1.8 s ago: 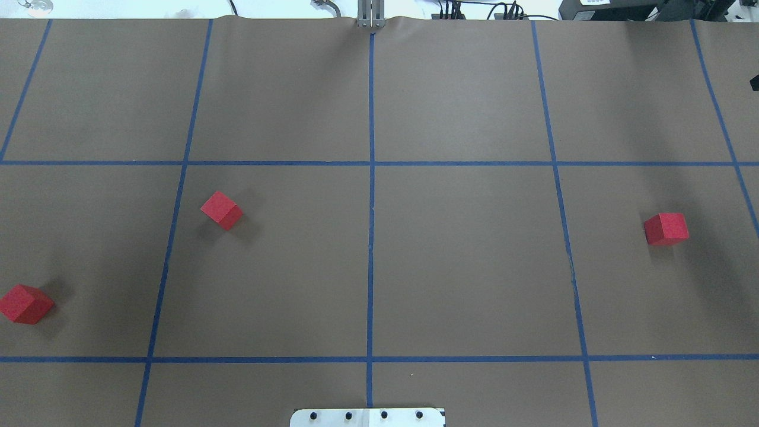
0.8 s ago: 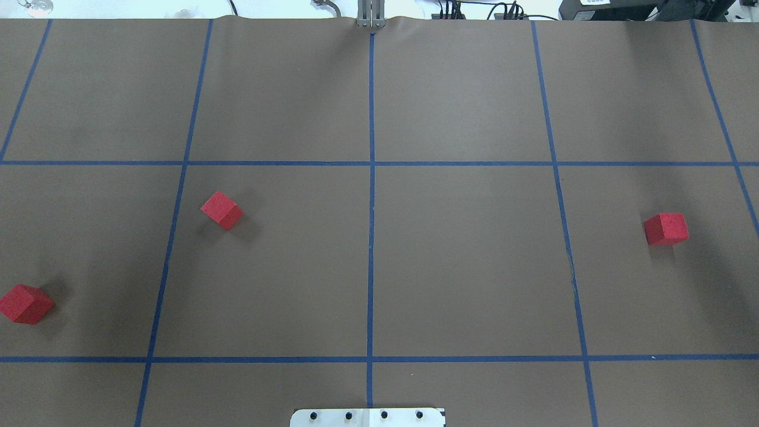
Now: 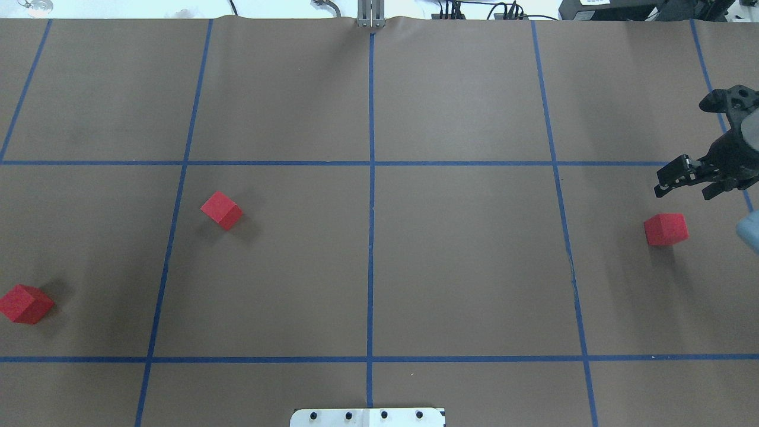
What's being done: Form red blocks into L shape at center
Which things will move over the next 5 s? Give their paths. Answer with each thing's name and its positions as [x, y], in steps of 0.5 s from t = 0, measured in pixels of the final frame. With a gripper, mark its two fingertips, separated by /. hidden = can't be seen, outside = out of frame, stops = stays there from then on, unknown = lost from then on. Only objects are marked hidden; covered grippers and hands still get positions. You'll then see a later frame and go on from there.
red block: [666, 229] [666, 229] [666, 229] [668, 230] [646, 222] [501, 212] [438, 225] [376, 238] [371, 247] stops
robot's right gripper: [660, 193]/[705, 195] [645, 209]/[691, 209] [649, 217]/[692, 216] [656, 227]/[693, 227] [639, 223]/[665, 223] [483, 207]/[508, 211] [379, 213]/[405, 219] [359, 233]/[385, 239] [360, 247]/[385, 252] [364, 250]/[389, 255] [358, 248]/[396, 255]

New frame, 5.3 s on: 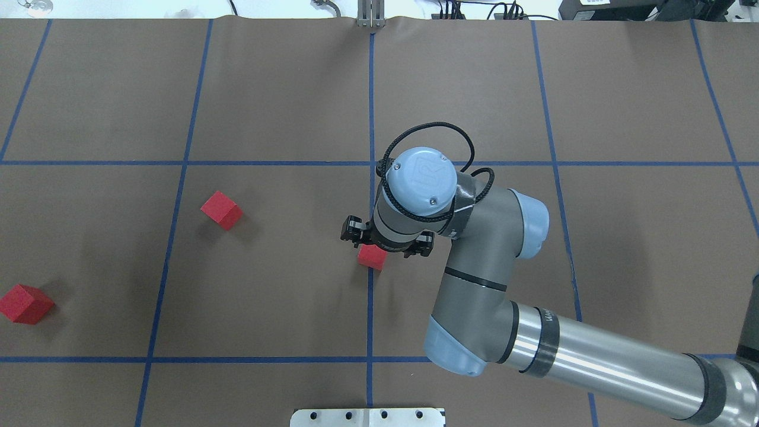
red block: [222, 210] [222, 210] [222, 210] [222, 210] [222, 210] [224, 210] [260, 202] [304, 192] [334, 199] [362, 208] [377, 214]
robot's left gripper: outside [60, 162]/[103, 143] [134, 185]/[171, 156] [179, 211]/[212, 180] [199, 221]/[231, 190] [206, 219]/[235, 190] [235, 203]/[255, 187] [294, 189]/[319, 183] [345, 191]/[370, 190] [365, 202]/[391, 203] [366, 209]/[391, 210]
robot's right gripper: [361, 243]/[406, 252] [398, 212]/[446, 224] [448, 197]/[496, 208] [477, 198]/[524, 205] [484, 198]/[532, 204] [487, 198]/[534, 204] [497, 191]/[544, 197] [533, 178]/[580, 180] [545, 172]/[592, 172] [552, 169]/[599, 168] [554, 168]/[601, 167]

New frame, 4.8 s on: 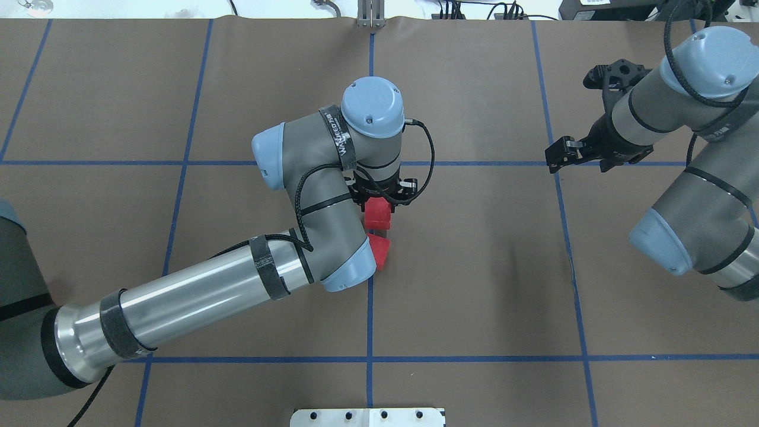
red block: [374, 251] [374, 251] [374, 251] [374, 252] [374, 254] [374, 258] [374, 262] stops
red block: [377, 213] [377, 215] [377, 217] [377, 219] [378, 224] [376, 229] [373, 234] [370, 239] stops
robot's left gripper: [366, 208]/[392, 209] [366, 210]/[391, 211] [366, 212]/[391, 212] [366, 215]/[392, 215] [367, 221]/[392, 220] [356, 231]/[382, 229] [358, 235]/[383, 234] [358, 237]/[383, 236] [351, 231]/[392, 229] [288, 223]/[334, 222] [144, 223]/[191, 234]

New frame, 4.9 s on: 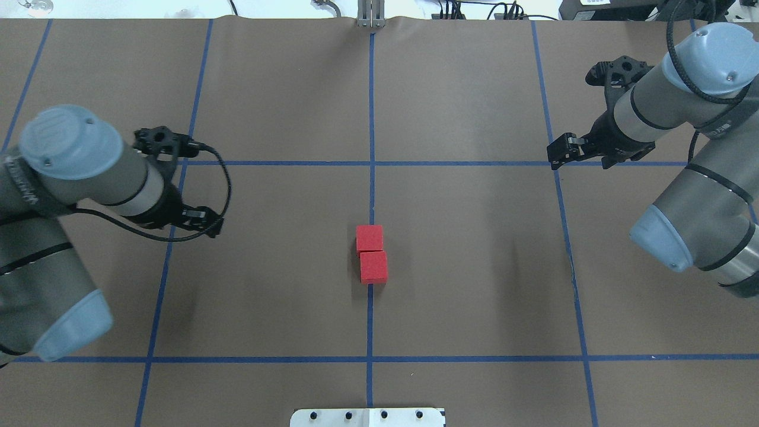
red block: hidden hidden hidden [26, 304] [26, 304] [26, 304] [26, 304] [26, 304] [60, 286] [136, 258] [237, 256]
robot's left gripper: [171, 225]/[218, 232] [38, 214]/[84, 232] outside/[20, 248] outside/[25, 264] [0, 258]/[34, 280] [7, 272]/[39, 295] [10, 283]/[41, 306] [13, 289]/[43, 310] [42, 284]/[62, 295] [123, 252]/[149, 250] [226, 259]/[247, 240]

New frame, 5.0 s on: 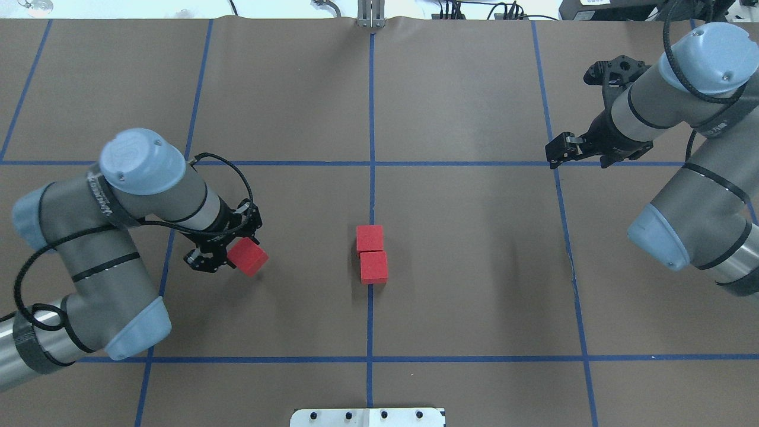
red block: [247, 256] [298, 250] [319, 238] [334, 229] [340, 229] [343, 233] [344, 238] stops
robot's left gripper: [233, 262]/[253, 242] [289, 264]/[297, 239] [320, 247]/[321, 222] [329, 243]/[329, 218] [336, 242]/[335, 217] [339, 248]/[339, 224] [339, 252]/[339, 228] [340, 255]/[341, 230] [342, 255]/[342, 231] [342, 258]/[343, 229] [342, 264]/[343, 221]

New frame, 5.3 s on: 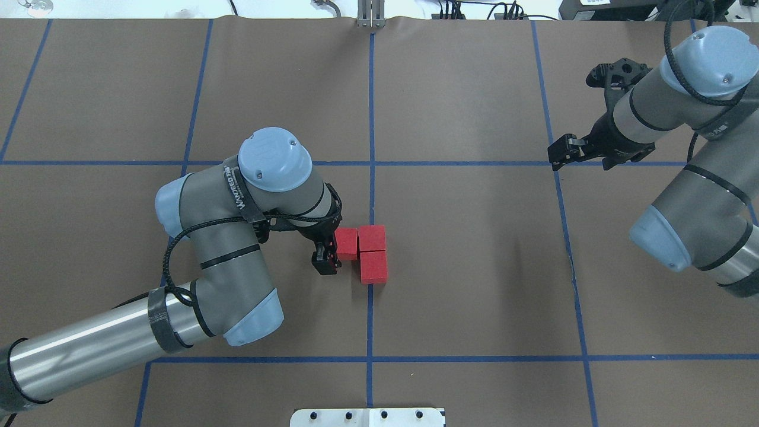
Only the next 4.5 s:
robot's left gripper: [336, 265]/[338, 222] [316, 277]/[318, 234] [322, 296]/[326, 253] [325, 300]/[329, 256] [324, 301]/[329, 257] [300, 301]/[315, 258] [224, 284]/[258, 248] [133, 219]/[178, 198] [22, 172]/[71, 167] outside/[0, 147]
robot's right gripper: [556, 166]/[603, 165] [556, 166]/[603, 165] [556, 167]/[603, 166] [557, 167]/[604, 166] [557, 167]/[604, 166] [558, 165]/[605, 164] [573, 148]/[620, 148] [621, 114]/[669, 112] [685, 95]/[732, 87] [705, 97]/[750, 86]

